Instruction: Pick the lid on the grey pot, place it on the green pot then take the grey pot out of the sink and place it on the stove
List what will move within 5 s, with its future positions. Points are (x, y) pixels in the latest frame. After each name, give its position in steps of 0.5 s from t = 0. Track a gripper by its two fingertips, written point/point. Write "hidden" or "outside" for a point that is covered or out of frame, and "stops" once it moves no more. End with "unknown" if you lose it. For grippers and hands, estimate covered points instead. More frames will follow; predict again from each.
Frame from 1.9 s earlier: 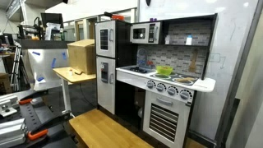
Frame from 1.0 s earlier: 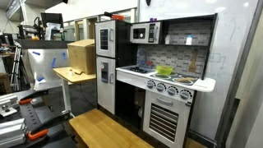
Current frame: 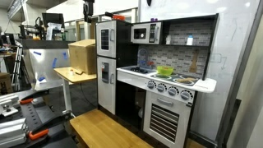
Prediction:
robot gripper: (86, 22)/(90, 23) (98, 25)/(102, 24) (105, 26)/(109, 25) (105, 26)/(109, 25) (106, 27)/(111, 27) (110, 32)/(119, 32) (113, 34)/(124, 35) (117, 37)/(127, 38) (123, 46)/(132, 48) (130, 56)/(137, 58) (135, 62)/(141, 64)

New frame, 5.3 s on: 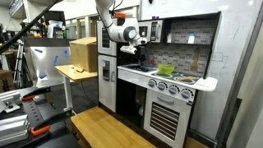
black pot lid: (140, 68) (140, 68) (140, 68) (140, 68) (140, 68) (140, 68) (140, 68) (140, 68) (140, 67) (143, 64) (149, 59)
robot gripper: (136, 63)/(142, 65) (136, 67)/(142, 69) (138, 67)/(142, 68) (140, 67)/(143, 67) (140, 66)/(143, 67) (137, 66)/(142, 67) (136, 66)/(140, 67) (137, 67)/(140, 67) (138, 65)/(141, 66) (141, 61)/(143, 62) (147, 56)/(149, 57)

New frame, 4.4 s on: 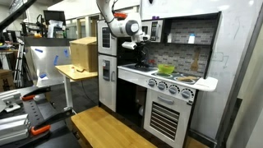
black pot lid: (142, 65) (148, 60) (153, 55) (158, 52) (161, 54) (162, 55) (162, 55) (161, 54) (161, 52) (160, 50) (160, 50)
grey pot: (139, 71) (138, 68) (137, 65) (136, 63) (136, 62) (136, 62) (136, 61) (136, 61) (135, 59) (134, 57) (134, 56)
robot gripper: (139, 62)/(142, 63) (145, 57)/(148, 58) (151, 52)/(154, 53) (157, 49)/(160, 50) (160, 51)/(164, 52) (160, 51)/(165, 52) (155, 46)/(161, 49) (144, 41)/(152, 43) (130, 38)/(141, 40) (124, 38)/(134, 41) (129, 47)/(135, 50)

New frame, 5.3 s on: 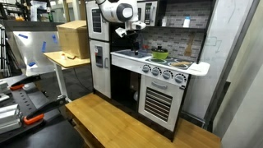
black pot lid: (160, 50) (160, 50) (160, 50) (160, 50) (160, 50) (160, 50) (159, 47) (157, 43) (156, 42) stops
grey pot: (134, 56) (134, 56) (134, 56) (134, 56) (134, 56) (133, 52) (134, 46) (136, 43) (140, 46) (151, 47) (159, 48)
robot gripper: (131, 51)/(136, 55) (134, 50)/(138, 53) (134, 54)/(138, 57) (135, 55)/(138, 57) (136, 55)/(138, 57) (136, 51)/(138, 52) (137, 43)/(139, 44) (138, 39)/(139, 41) (140, 42)/(141, 43) (150, 42)/(151, 44) (158, 44)/(159, 45)

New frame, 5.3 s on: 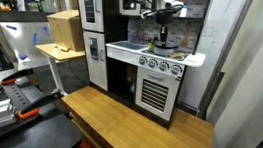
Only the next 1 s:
robot gripper: (163, 45)/(164, 46) (161, 40)/(162, 44) (158, 37)/(159, 40)

